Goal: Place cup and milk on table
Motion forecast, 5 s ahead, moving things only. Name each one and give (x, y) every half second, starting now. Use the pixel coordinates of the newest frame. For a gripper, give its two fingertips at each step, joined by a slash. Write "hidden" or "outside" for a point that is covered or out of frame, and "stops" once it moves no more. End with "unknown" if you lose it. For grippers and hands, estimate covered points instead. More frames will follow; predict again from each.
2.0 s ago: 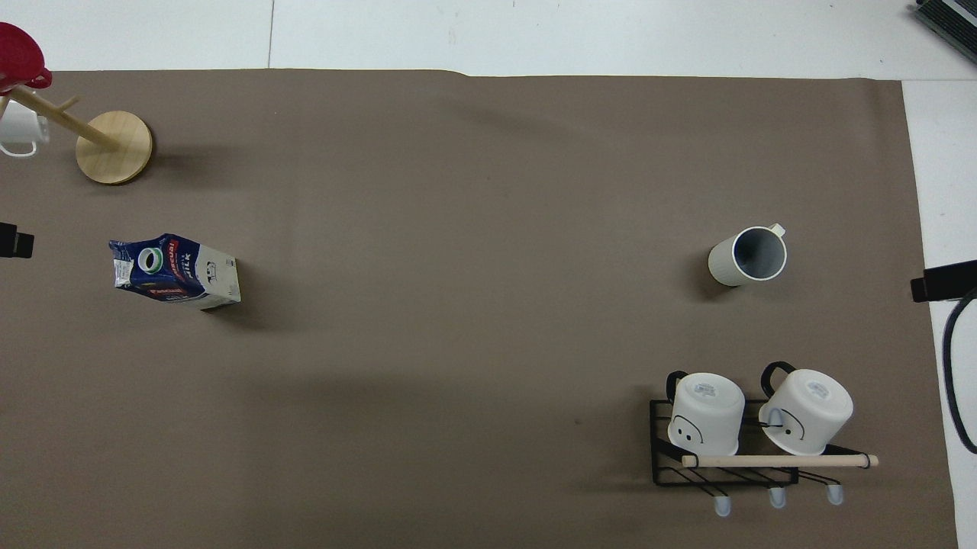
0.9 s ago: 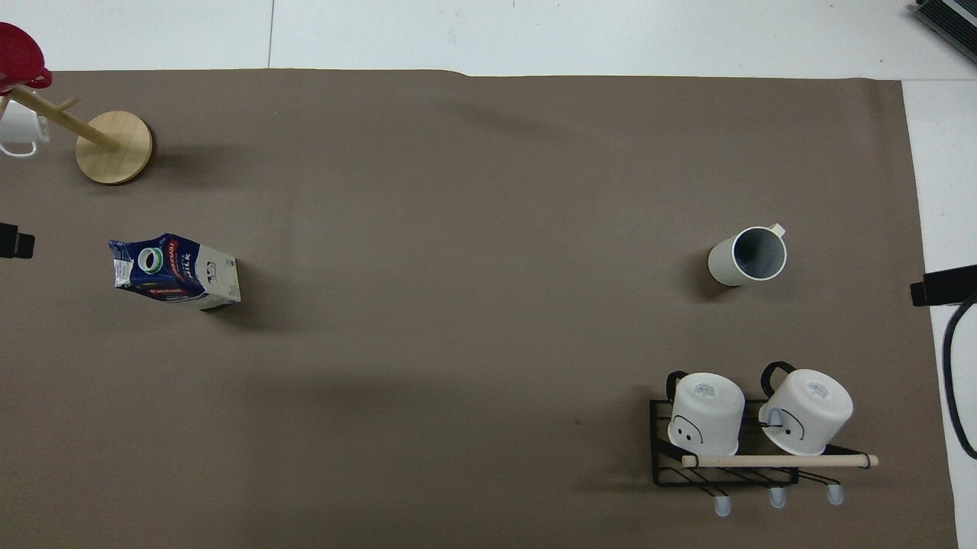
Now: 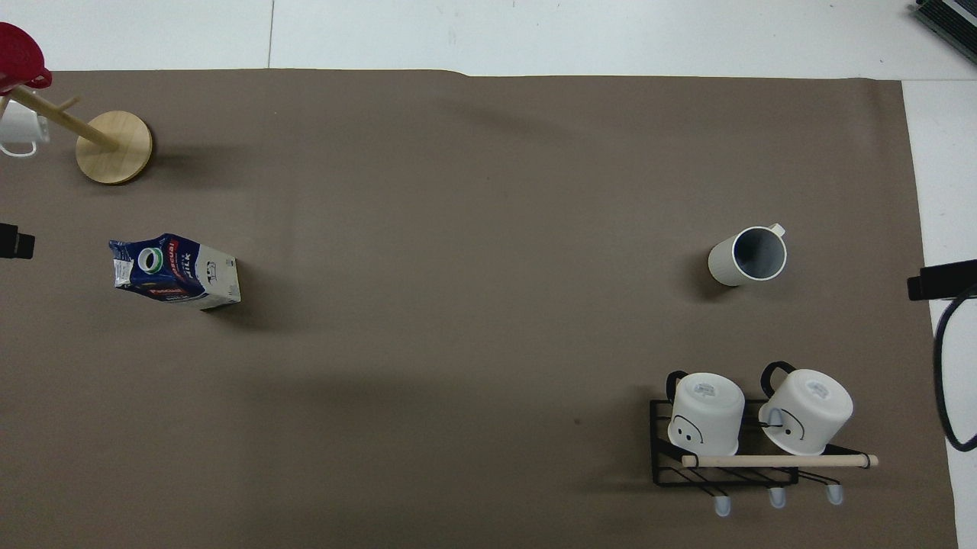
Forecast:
plain white cup: (748, 256) (748, 256) (748, 256) (748, 256) (748, 256) (747, 255) (740, 249) (719, 241) (658, 242) (588, 256) hidden
robot's right gripper: outside/(918, 288) (918, 258)/(836, 262) (823, 240)/(757, 244) (774, 247)/(715, 252) (752, 247)/(697, 251) (740, 249)/(706, 252) (724, 249)/(722, 249) (703, 227)/(701, 227) (641, 230)/(638, 229) (554, 245)/(551, 244) (502, 254)/(500, 253)

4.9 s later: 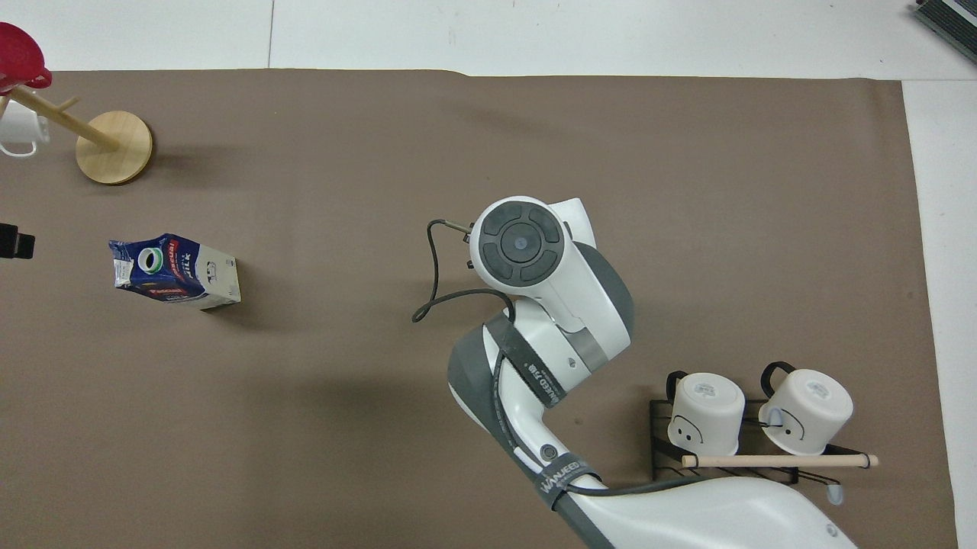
blue and white milk carton: (177, 271) (177, 271) (177, 271) (177, 271) (177, 271) (177, 271) (177, 271) (177, 271) (179, 271) (193, 266) (264, 244)
robot's left gripper: (11, 243)/outside (11, 243)/outside (10, 242)/outside (8, 235)/outside (20, 219)/outside (76, 200)/outside (126, 214)/(50, 213) (158, 235)/(87, 239) (178, 244)/(114, 251) (172, 250)/(141, 252) (253, 228)/(223, 231)
robot's right gripper: (510, 254)/(507, 252) (495, 257)/(493, 256) (490, 262)/(487, 261) (493, 264)/(485, 261) (516, 264)/(466, 245) (601, 241)/(535, 225) (766, 236)/(689, 227) (891, 260)/(807, 251) outside/(894, 253) outside/(933, 252) outside/(892, 252)

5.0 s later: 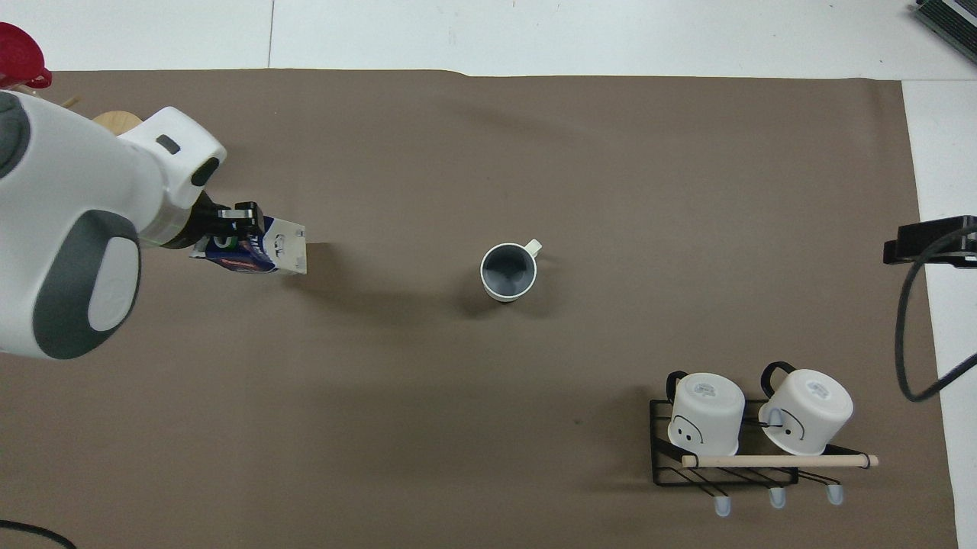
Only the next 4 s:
blue and white milk carton: (252, 244) (376, 241) (425, 246) (430, 253) stops
robot's left gripper: (239, 228)/(208, 231) (383, 222)/(354, 226) (429, 229)/(401, 232) (453, 243)/(395, 245) (436, 221)/(367, 225) (267, 203)/(179, 200) (66, 220)/outside (6, 241)/outside outside
robot's right gripper: outside/(893, 252) outside/(901, 255) outside/(902, 270) outside/(904, 272) outside/(920, 273) outside/(916, 277) stops

